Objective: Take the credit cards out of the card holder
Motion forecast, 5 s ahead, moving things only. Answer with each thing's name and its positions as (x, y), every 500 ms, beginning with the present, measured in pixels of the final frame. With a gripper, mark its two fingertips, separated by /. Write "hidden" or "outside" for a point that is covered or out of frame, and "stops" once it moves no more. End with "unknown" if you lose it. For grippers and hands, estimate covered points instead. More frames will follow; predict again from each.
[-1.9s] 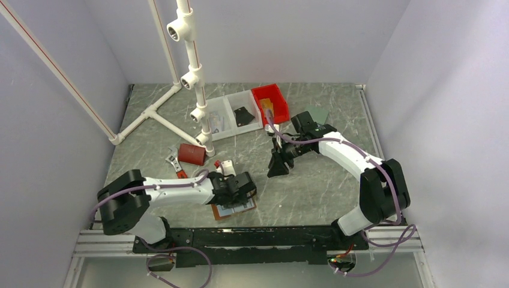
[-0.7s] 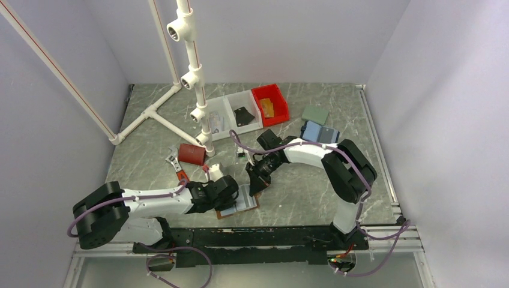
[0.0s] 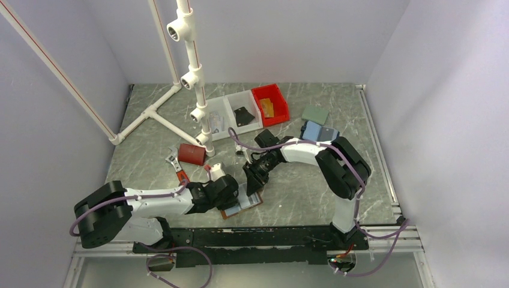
silver credit card: (249, 197) (249, 197) (248, 197) (248, 197) (247, 197) (247, 197) (246, 197) (240, 197) (238, 198) (236, 199) (234, 200)
robot's left gripper: (237, 201)/(237, 201) (236, 202)/(236, 202) (237, 204)/(239, 203) (236, 206)/(246, 204) (238, 204)/(251, 203) (237, 204)/(251, 203) (237, 204)/(251, 202) (237, 202)/(246, 200) (236, 203)/(244, 201) (232, 204)/(242, 201) (229, 204)/(237, 201)

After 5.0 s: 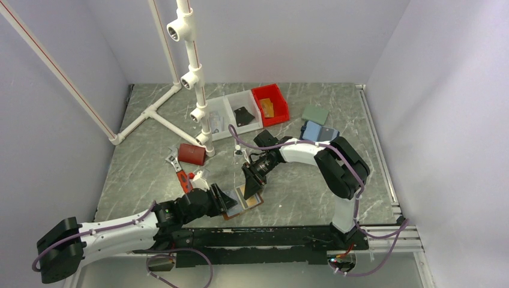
brown card holder: (241, 200) (241, 200) (241, 200) (241, 200) (241, 200) (241, 197) (242, 195) (241, 191) (242, 189) stops
silver credit card: (234, 200) (233, 201) (232, 201) (232, 201) (232, 201) (235, 197) (236, 195) (238, 191) (239, 189) stops
robot's left gripper: (229, 204)/(236, 201) (228, 202)/(233, 199) (227, 202)/(229, 201) (228, 202)/(230, 201) (227, 200)/(227, 200) (232, 193)/(232, 193) (235, 194)/(235, 194) (236, 189)/(236, 189) (238, 188)/(238, 188) (238, 186)/(238, 186) (234, 185)/(235, 185)
robot's right gripper: (244, 198)/(245, 196) (244, 199)/(245, 196) (243, 201)/(244, 198) (243, 202)/(244, 199) (243, 201)/(243, 198) (244, 197)/(245, 194) (247, 188)/(247, 186) (248, 185)/(248, 182) stops

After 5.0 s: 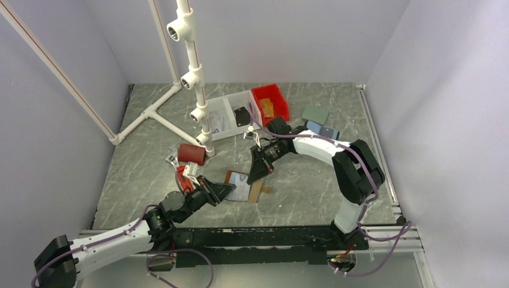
brown card holder: (243, 187) (242, 188) (226, 194) (223, 200) stops
silver credit card: (240, 186) (240, 188) (247, 191) (253, 176) (244, 131) (223, 113) (218, 122) stops
robot's left gripper: (234, 185)/(235, 185) (233, 185)/(233, 185) (225, 188)/(225, 188) (213, 200)/(213, 200) (205, 203)/(210, 201) (199, 203)/(210, 197) (197, 202)/(209, 197) (198, 202)/(211, 197) (203, 201)/(217, 197) (210, 200)/(224, 197) (220, 201)/(231, 199)
robot's right gripper: (247, 182)/(247, 182) (248, 183)/(248, 183) (251, 186)/(251, 186) (262, 175)/(262, 175) (249, 121)/(249, 121) (224, 110)/(224, 110) (219, 117)/(221, 115) (226, 108)/(231, 103) (242, 127)/(246, 121) (263, 148)/(265, 140) (287, 153)/(290, 145)

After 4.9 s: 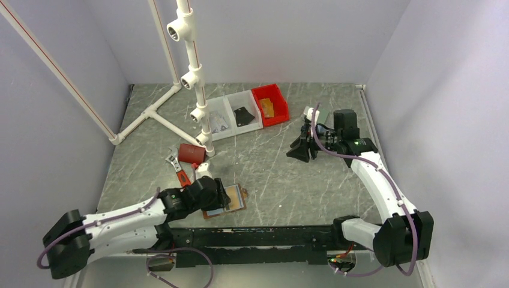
brown card holder: (224, 201) (237, 194) (245, 189) stops
robot's left gripper: (218, 201)/(229, 199) (236, 195)/(240, 194) (247, 181)/(258, 181) (221, 170)/(239, 172) (198, 172)/(219, 174) (175, 158)/(200, 159) stops
robot's right gripper: (286, 154)/(289, 146) (289, 152)/(292, 145) (294, 152)/(297, 145) (303, 147)/(308, 140) (310, 145)/(319, 135) (318, 139)/(332, 129) (325, 131)/(341, 126) (327, 126)/(344, 125) stops

